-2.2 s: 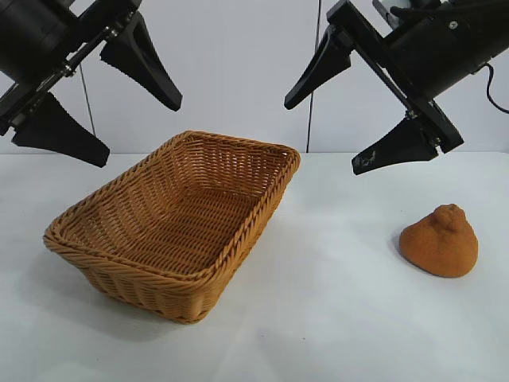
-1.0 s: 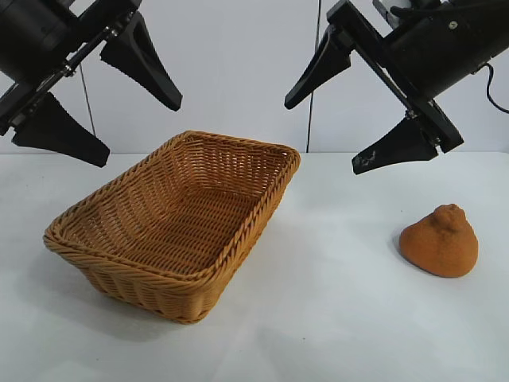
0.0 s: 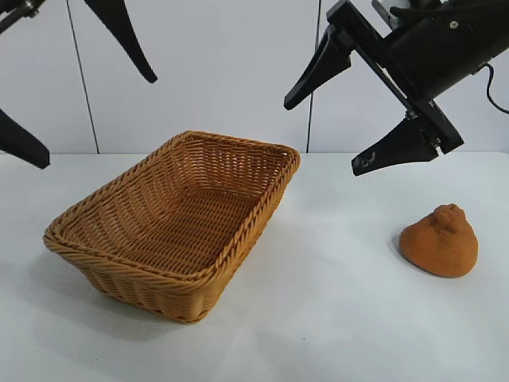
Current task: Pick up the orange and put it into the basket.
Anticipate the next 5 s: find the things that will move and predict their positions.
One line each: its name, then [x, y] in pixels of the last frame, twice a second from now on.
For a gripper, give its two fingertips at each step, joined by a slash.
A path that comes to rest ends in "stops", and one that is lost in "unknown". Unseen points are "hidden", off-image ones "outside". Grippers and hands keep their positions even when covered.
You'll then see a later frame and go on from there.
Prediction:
wicker basket: [173, 225] [173, 225] [173, 225] [174, 225] [186, 216] [201, 195] [199, 185] [213, 215] [233, 233] [235, 251] [235, 251]
robot's left gripper: [64, 154]/[133, 104] [61, 211]/[127, 169] [94, 292]/[149, 251] [118, 327]/[166, 286] [140, 308]/[149, 300] [116, 235]/[121, 230] [97, 216]/[104, 213] [91, 233]/[98, 231] [118, 264]/[124, 262] [102, 278]/[142, 269] [84, 238]/[137, 228]

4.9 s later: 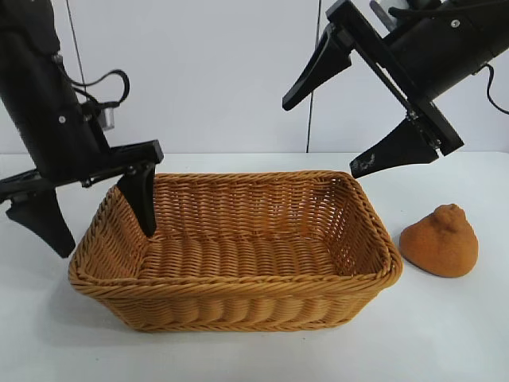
robot's left gripper: [88, 266]/[141, 255] [35, 136]/[87, 142] outside/[17, 117] outside/[0, 102] outside outside stops
robot's right gripper: [296, 134]/[339, 174] [296, 134]/[339, 174] [296, 134]/[339, 174] [296, 134]/[339, 174] [296, 134]/[339, 174] [296, 134]/[339, 174] [295, 134]/[337, 176] [315, 138]/[364, 173] [417, 174]/[478, 184] [466, 151]/outside [448, 158]/[503, 173]

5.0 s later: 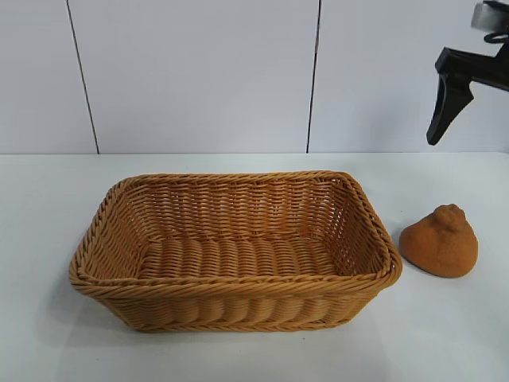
orange with knobbed top: [439, 242] [439, 242] [441, 238] [452, 155] [372, 101] [310, 153] [248, 206] [217, 250] [221, 246] stops
robot's right gripper: [448, 158]/[503, 173] [423, 219]/[475, 236] [438, 258]/[450, 262] [449, 179]/[454, 180] [368, 118]/[372, 119] [251, 134]/[255, 134] [212, 231]/[216, 231] [191, 235]/[232, 235] [190, 144]/[240, 143] [299, 109]/[343, 108] [420, 100]/[467, 102]

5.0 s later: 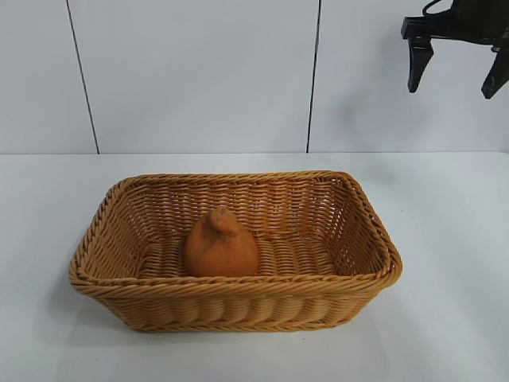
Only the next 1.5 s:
robot's right gripper: [424, 100]/[471, 102] [449, 114]/[502, 116] outside outside

